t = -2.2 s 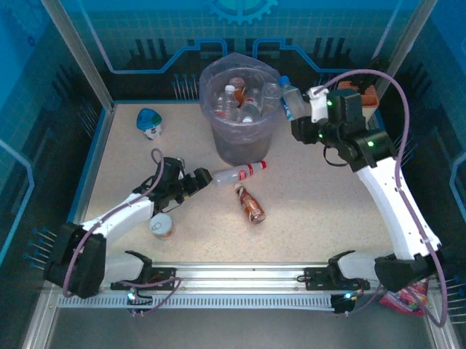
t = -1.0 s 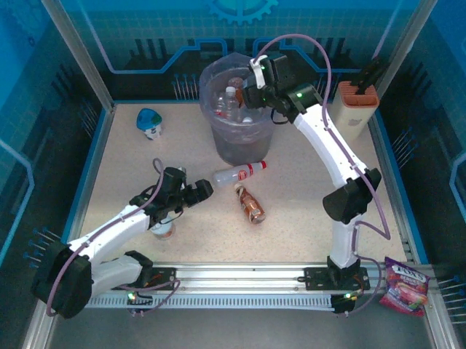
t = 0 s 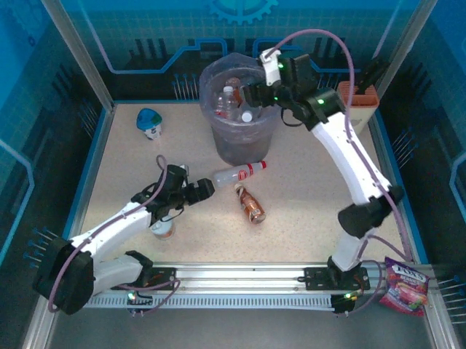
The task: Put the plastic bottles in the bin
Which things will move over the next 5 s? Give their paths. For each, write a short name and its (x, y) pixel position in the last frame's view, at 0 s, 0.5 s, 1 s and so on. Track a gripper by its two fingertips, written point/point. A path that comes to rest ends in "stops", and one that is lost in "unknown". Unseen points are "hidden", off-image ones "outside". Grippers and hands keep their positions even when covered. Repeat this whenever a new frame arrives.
clear bottle with red cap and label: (238, 173) (238, 173) (239, 173) (243, 172) (249, 170) (255, 174) (260, 170) (267, 113) (230, 86) (222, 92) (219, 97)
robot's left gripper: (190, 197)/(211, 188) (207, 176)/(227, 180) (215, 173)/(234, 177) (221, 182)/(234, 185) (226, 181)/(235, 183) (239, 182)/(248, 186) (239, 183)/(251, 190) (215, 175)/(234, 178) (199, 186)/(216, 179) (197, 187)/(214, 180) (196, 190)/(214, 183)
robot's right gripper: (248, 90)/(270, 81) (284, 145)/(303, 141) (281, 193)/(296, 193) (278, 186)/(292, 188) (278, 177)/(289, 185) (272, 166)/(281, 174) (276, 155)/(279, 159) (286, 98)/(292, 98) (236, 70)/(242, 64) (214, 77)/(220, 71) (213, 91)/(219, 84)

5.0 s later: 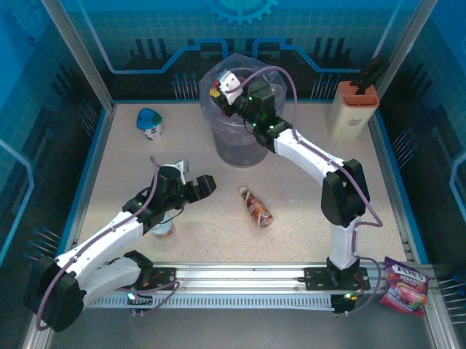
robot's left gripper: (196, 190)/(214, 183) (196, 190)/(214, 182) (196, 189)/(214, 183) (196, 190)/(214, 183) (197, 190)/(214, 183) (198, 190)/(216, 183) (199, 190)/(216, 184) (199, 191)/(217, 184) (195, 191)/(213, 182) (189, 193)/(207, 185) (186, 198)/(204, 189)
robot's right gripper: (213, 91)/(219, 84) (216, 85)/(233, 71) (206, 83)/(220, 71) (210, 99)/(220, 91) (224, 79)/(239, 69) (263, 53)/(276, 51) (266, 74)/(279, 72) (282, 96)/(302, 91) (270, 197)/(289, 188) (252, 206)/(268, 196) (244, 206)/(255, 197)

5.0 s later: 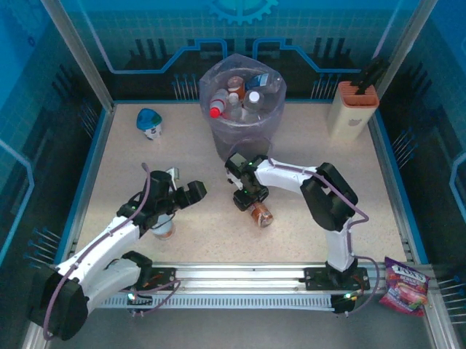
clear bottle with blue cap and label: (260, 81) (260, 81) (260, 81) (260, 81) (261, 79) (258, 73) stops
brown coffee bottle: (257, 207) (256, 201) (267, 137) (259, 103) (255, 106) stops
robot's left gripper: (186, 198)/(204, 189) (185, 198)/(203, 189) (187, 195)/(205, 185) (186, 194)/(204, 185) (185, 195)/(203, 186) (185, 195)/(203, 186) (184, 195)/(202, 186) (159, 177)/(183, 170) (131, 186)/(157, 178) (136, 178)/(161, 173) (139, 167)/(164, 164)
robot's right gripper: (244, 206)/(254, 198) (241, 198)/(248, 191) (250, 135)/(255, 124) (238, 110)/(238, 99) (237, 114)/(236, 103) (239, 120)/(238, 91) (238, 103)/(243, 75) (289, 101)/(315, 85) (306, 162)/(333, 159) (304, 173)/(329, 173) (305, 163)/(330, 162)

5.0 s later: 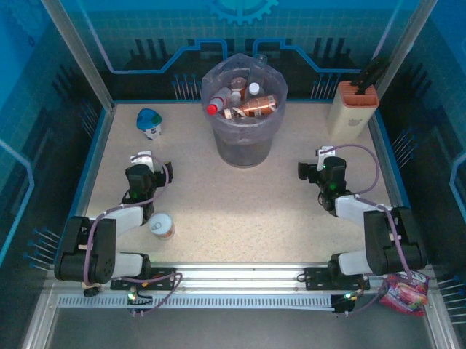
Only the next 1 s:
robot's left gripper: (139, 167)/(164, 163) (141, 164)/(166, 162) (149, 165)/(174, 164)

